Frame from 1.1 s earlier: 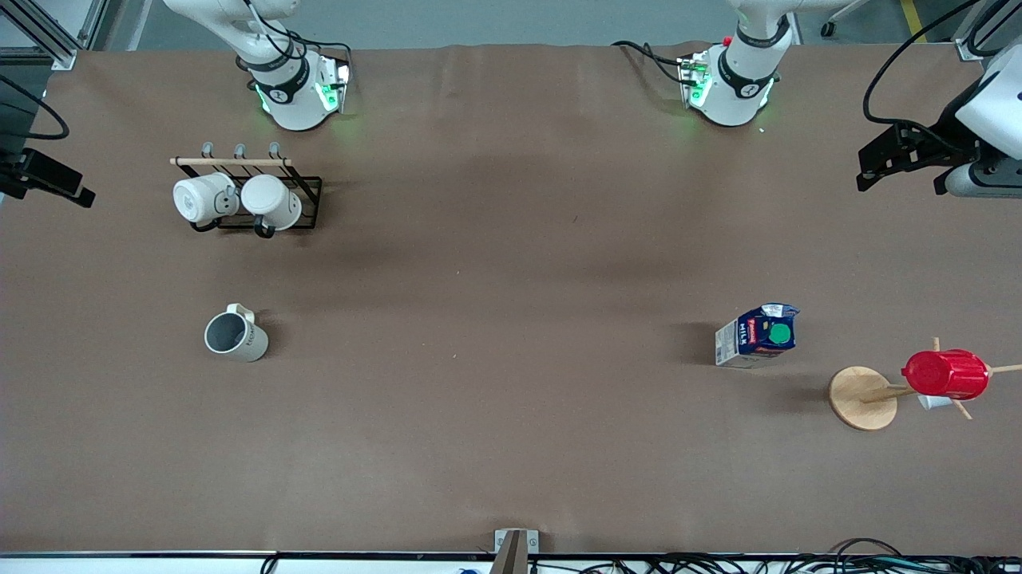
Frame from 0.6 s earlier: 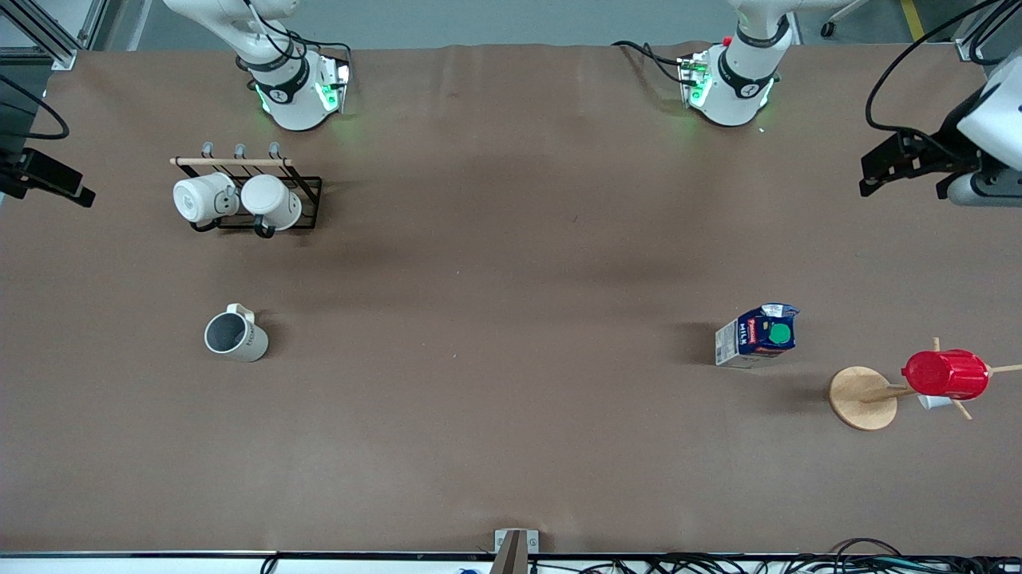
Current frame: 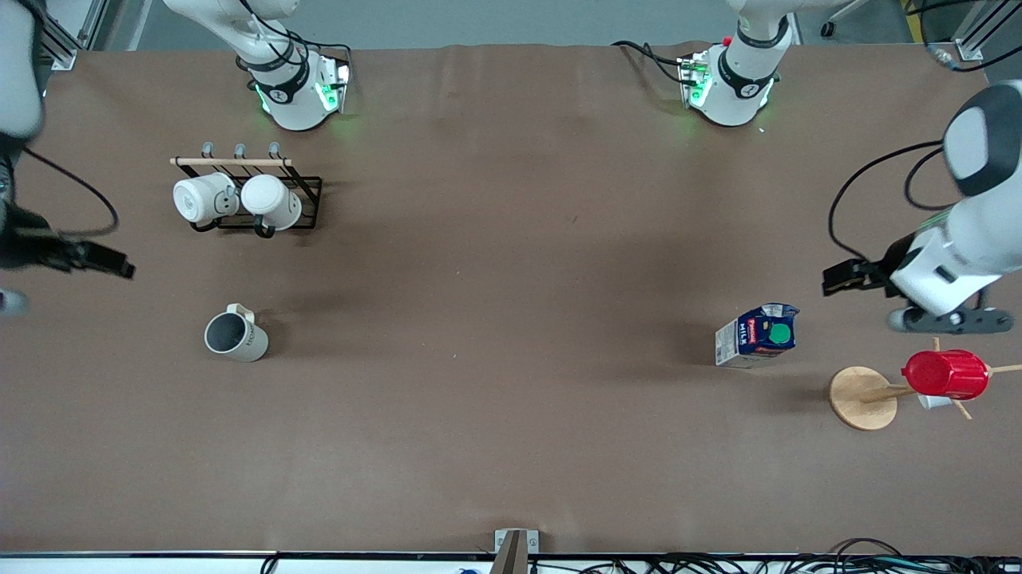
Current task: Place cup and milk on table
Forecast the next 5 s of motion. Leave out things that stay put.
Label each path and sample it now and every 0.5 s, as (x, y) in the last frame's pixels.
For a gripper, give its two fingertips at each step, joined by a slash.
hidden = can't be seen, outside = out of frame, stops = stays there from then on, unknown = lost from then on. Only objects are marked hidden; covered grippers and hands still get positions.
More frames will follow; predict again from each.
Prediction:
grey mug: (235, 333) (235, 333) (236, 333) (237, 333) (246, 329) (264, 318) (375, 310) (467, 305) (492, 303) (513, 301) (513, 301)
blue milk carton: (755, 336) (755, 336) (755, 336) (757, 337) (769, 335) (789, 328) (795, 322) (770, 316) (705, 310) (643, 305) (595, 307)
robot's left gripper: (828, 290)/(886, 291) (779, 325)/(830, 329) (760, 331)/(805, 334) (763, 329)/(786, 331) (768, 334)/(786, 336) (795, 318)/(815, 320) (818, 306)/(840, 308) (783, 302)/(805, 305) (722, 295)/(743, 298) (649, 295)/(669, 296) (593, 297)/(612, 297)
robot's right gripper: (71, 264)/(128, 270) (145, 328)/(192, 331) (180, 332)/(223, 334) (198, 333)/(229, 334) (214, 335)/(216, 335) (223, 321)/(225, 322) (362, 303)/(364, 303) (468, 303)/(470, 304) (491, 296)/(494, 297) (492, 297)/(502, 300) (464, 294)/(505, 307)

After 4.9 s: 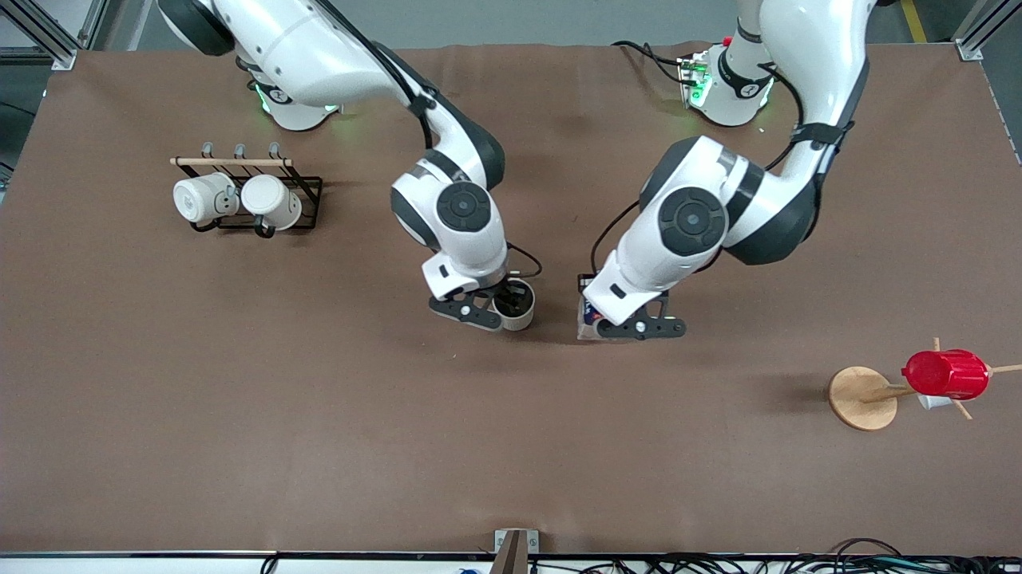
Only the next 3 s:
blue milk carton: (597, 308) (577, 305) (557, 303) stops
robot's left gripper: (597, 297)/(616, 297) (574, 295)/(592, 294) (550, 296)/(567, 294) (538, 295)/(574, 292) (576, 322)/(629, 319) (721, 338)/(780, 329) (814, 290)/(881, 280)
robot's right gripper: (473, 296)/(511, 307) (289, 294)/(341, 316) (102, 265)/(165, 279) (27, 229)/(90, 240) (40, 220)/(102, 228) stops

